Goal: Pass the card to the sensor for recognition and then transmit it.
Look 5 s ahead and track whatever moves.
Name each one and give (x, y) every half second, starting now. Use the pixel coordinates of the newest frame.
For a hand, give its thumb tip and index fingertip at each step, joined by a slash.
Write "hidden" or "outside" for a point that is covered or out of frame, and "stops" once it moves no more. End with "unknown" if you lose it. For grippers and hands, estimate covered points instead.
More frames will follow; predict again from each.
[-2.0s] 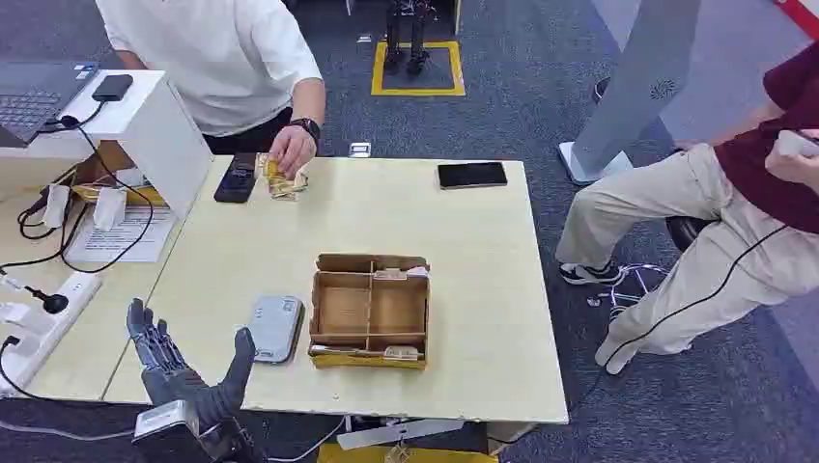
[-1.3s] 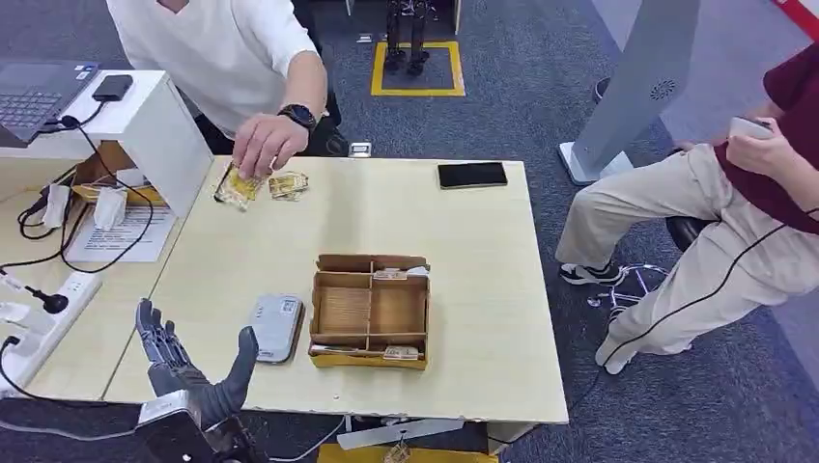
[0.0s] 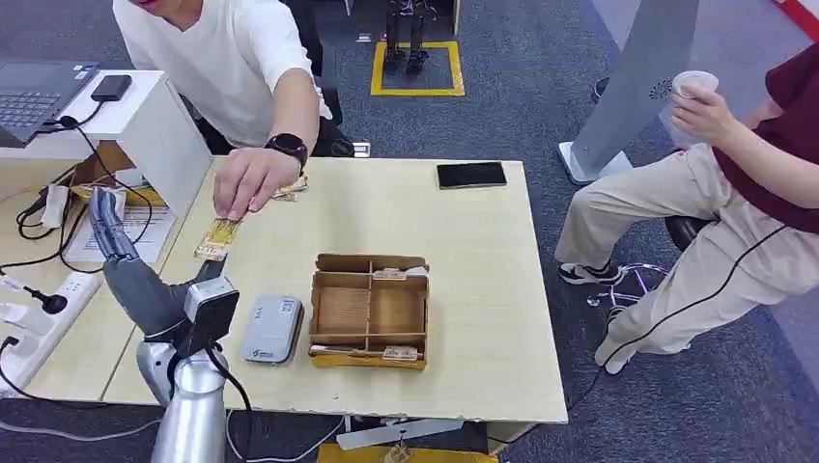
yellow card: (219, 237) (180, 218) (157, 208) (157, 209) (156, 210) (212, 260) (247, 288) (271, 317) (273, 330) (274, 330) (282, 328)
white handheld controller: (695, 90) (712, 82) (723, 88) (727, 115) (731, 141) (712, 170) (703, 193) (693, 206) (690, 208) (686, 212) (683, 215)
robot hand: (218, 258)/(100, 189) (175, 236)/(128, 204) (150, 222)/(145, 212) (150, 220)/(145, 212) (151, 219)/(146, 211) (209, 267)/(205, 258) (244, 293)/(241, 283) (266, 321)/(262, 310) (269, 334)/(268, 324) (272, 335)/(269, 324) (279, 335)/(275, 324)
human hand on the left: (218, 207)/(221, 216) (185, 192)/(182, 202) (185, 182)/(180, 192) (233, 180)/(233, 191) (282, 178)/(285, 189) stops
human hand on the right: (685, 87)/(672, 97) (701, 81)/(688, 92) (713, 89)/(700, 100) (715, 115)/(705, 126) (718, 142)/(710, 152) (701, 161)/(691, 174) (688, 189)/(682, 198) (689, 205)/(681, 216) (685, 205)/(675, 216) (688, 202)/(672, 220) (688, 202)/(670, 222)

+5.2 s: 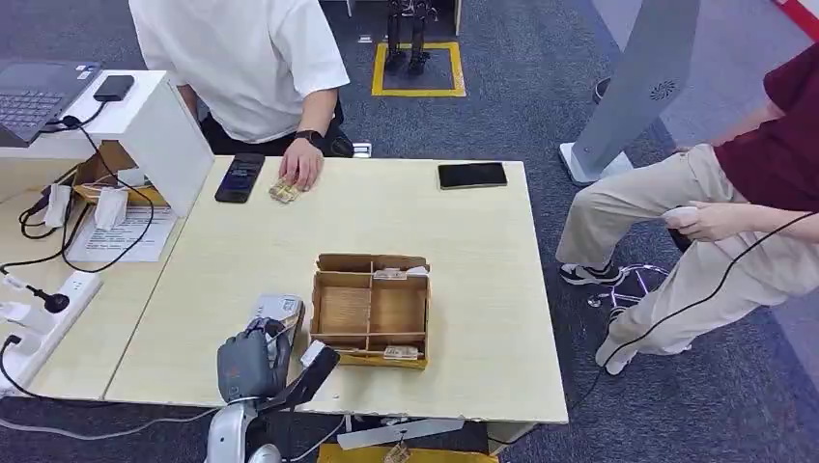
yellow card: (287, 327) (291, 329) (296, 330) (273, 320) (252, 265) (234, 211) (220, 177) (217, 165) (225, 172) stops
black smartphone: (238, 178) (238, 178) (238, 178) (238, 178) (238, 178) (238, 178) (238, 178) (238, 178) (252, 182) stops
white handheld controller: (682, 216) (691, 205) (700, 193) (692, 154) (668, 126) (660, 105) (703, 97) (787, 102) hidden hidden (804, 105)
robot hand: (283, 335)/(279, 324) (289, 335)/(285, 324) (294, 335)/(290, 325) (269, 327)/(263, 315) (246, 274)/(235, 263) (226, 223)/(212, 212) (232, 209)/(188, 185) (250, 222)/(156, 182) (250, 267)/(168, 197) (271, 342)/(223, 219) (338, 393)/(304, 255)
human hand on the left: (282, 176)/(288, 185) (278, 173)/(288, 184) (275, 170)/(288, 183) (254, 160)/(263, 173) (251, 185)/(258, 194) (249, 191)/(253, 202) (230, 159)/(230, 173) (212, 154)/(218, 162) (240, 157)/(258, 163) (257, 159)/(286, 167) (255, 160)/(285, 168)
human hand on the right: (687, 203)/(669, 223) (695, 193)/(676, 210) (703, 183)/(682, 198) (701, 142)/(677, 161) (678, 113)/(651, 132) (671, 92)/(640, 110) (718, 86)/(679, 100) (785, 90)/(755, 106) (806, 104)/(785, 124) (811, 107)/(789, 129) (803, 95)/(780, 116)

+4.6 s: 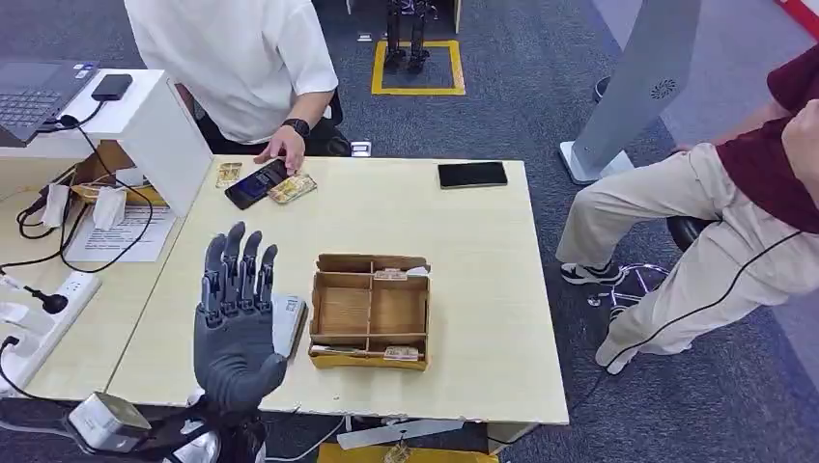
white handheld controller: hidden (804, 105) (764, 130) (737, 137) (732, 138) (719, 143) (707, 152) (704, 156) (703, 157) (703, 157) (723, 147)
robot hand: (278, 361)/(239, 225) (353, 402)/(320, 262) (390, 417)/(375, 294) (386, 372)/(386, 292) (390, 370)/(383, 292) (391, 366)/(381, 291) (388, 363)/(378, 288) (381, 358)/(367, 287) (367, 352)/(353, 283) (353, 345)/(338, 278) (362, 345)/(337, 276)
human hand on the left: (257, 160)/(288, 169) (255, 160)/(284, 168) (239, 145)/(262, 171) (287, 183)/(289, 194) (280, 180)/(297, 188) stops
human hand on the right: (810, 105)/(787, 128) (801, 92)/(778, 113) (769, 113)/(747, 115) (740, 125)/(715, 129) (737, 128)/(710, 134) (725, 134)/(701, 140) (712, 145)/(690, 150) (710, 151)/(688, 157) (710, 152)/(688, 159) (710, 152)/(687, 159) (725, 143)/(703, 147)

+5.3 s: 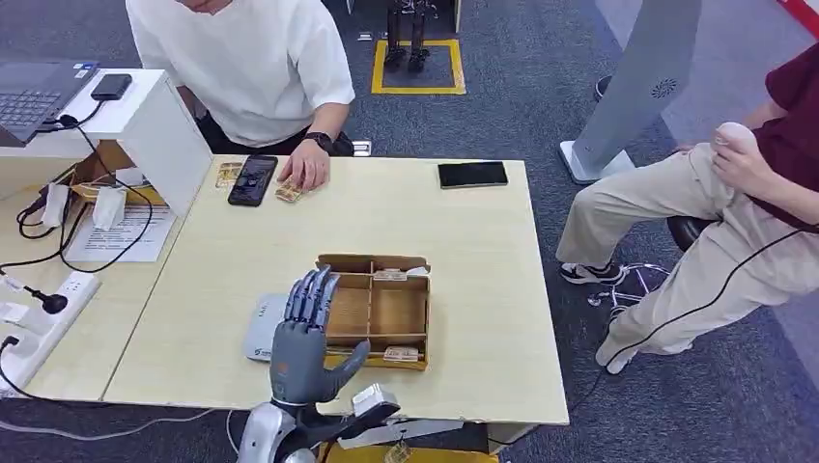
white handheld controller: (735, 141) (731, 142) (726, 145) (720, 150) (712, 156) (705, 160) (700, 163) (698, 169) (695, 176) stops
robot hand: (367, 344)/(337, 275) (366, 347)/(312, 279) (372, 357)/(343, 289) (375, 363)/(354, 295) (372, 366)/(363, 299) (368, 363)/(367, 298) (364, 356)/(367, 293) (360, 354)/(367, 302) (359, 352)/(364, 321) (358, 351)/(362, 337) (359, 354)/(362, 340)
human hand on the right: (733, 137)/(713, 141) (731, 138)/(710, 143) (727, 141)/(706, 146) (722, 146)/(701, 150) (715, 151)/(693, 155) (708, 156)/(686, 160) (704, 160)/(682, 167) (701, 165)/(679, 171) (698, 171)/(676, 176) stops

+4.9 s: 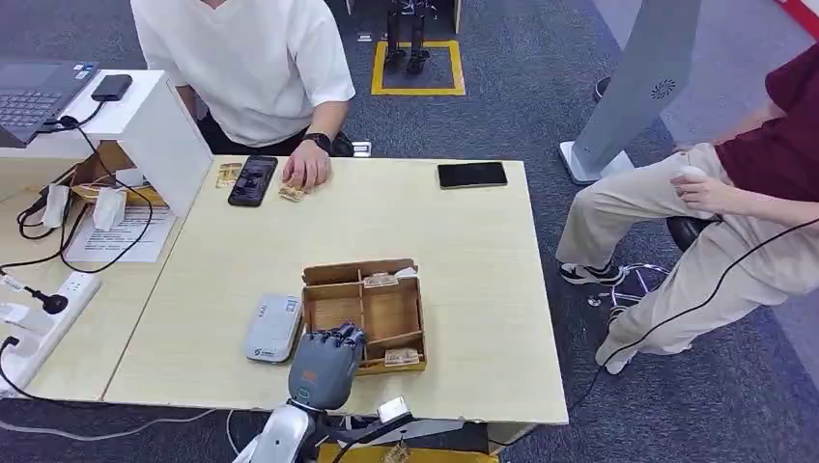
green and yellow card: hidden hidden hidden (337, 372) (337, 372) (339, 362) (339, 359) (339, 359) (338, 359) (337, 357) (337, 353)
white handheld controller: (692, 182) (699, 168) (706, 159) (708, 159) (712, 156) (715, 153) (712, 157) (703, 161) (696, 169) (694, 175) (695, 178)
robot hand: (358, 353)/(362, 339) (360, 357)/(362, 345) (351, 359)/(357, 349) (325, 345)/(334, 339) (344, 362)/(312, 298) (339, 359)/(293, 295) (346, 356)/(299, 292) (357, 365)/(333, 303) (357, 365)/(348, 305) (347, 360)/(343, 300) (338, 354)/(335, 294)
human hand on the left: (284, 178)/(296, 187) (284, 178)/(297, 187) (283, 177)/(296, 186) (282, 175)/(296, 185) (290, 265)/(299, 276) (335, 265)/(338, 274) (329, 262)/(353, 270) (320, 267)/(346, 271) stops
human hand on the right: (695, 175)/(673, 182) (704, 168)/(682, 170) (710, 159)/(689, 163) (712, 157)/(690, 162) (715, 153)/(694, 157) (718, 152)/(696, 155) (715, 156)/(694, 160) (707, 160)/(685, 164) (700, 166)/(678, 170) (698, 171)/(676, 175) (699, 174)/(677, 179)

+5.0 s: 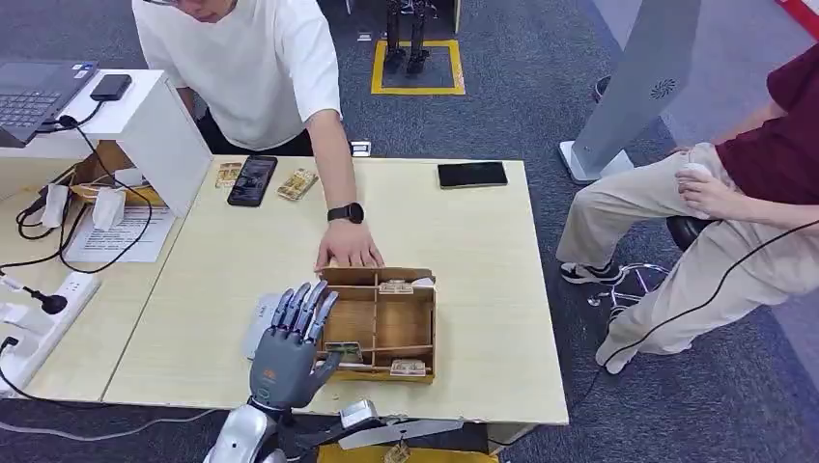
green and yellow card: (337, 353) (337, 353) (337, 353) (337, 353) (337, 352) (338, 352) (339, 349) (339, 333) (328, 302) (314, 268) (307, 246)
white handheld controller: (695, 178) (695, 180) (693, 184) (691, 187) (691, 190) (691, 188) (699, 165) (721, 125) (707, 103) (679, 100) (666, 105)
robot hand: (338, 354)/(335, 294) (340, 351)/(343, 304) (342, 355)/(348, 315) (349, 355)/(349, 302) (353, 353)/(355, 314) (352, 356)/(357, 344) (349, 350)/(355, 340) (324, 325)/(331, 315) (299, 291)/(308, 279) (282, 261)/(292, 248) (278, 245)/(284, 231)
human hand on the left: (317, 269)/(343, 271) (318, 270)/(343, 271) (319, 270)/(343, 271) (320, 270)/(343, 271) (321, 269)/(344, 270) (321, 269)/(344, 270) (321, 268)/(344, 270) (321, 268)/(344, 269) (317, 251)/(339, 261) (314, 234)/(328, 252) (317, 230)/(314, 249)
human hand on the right: (699, 174)/(677, 179) (699, 176)/(677, 182) (698, 181)/(676, 187) (697, 184)/(676, 190) (696, 187)/(675, 194) (696, 186)/(675, 192) (707, 164)/(684, 170) (733, 123)/(704, 126) (723, 96)/(689, 105) (697, 88)/(661, 104) (682, 92)/(647, 110)

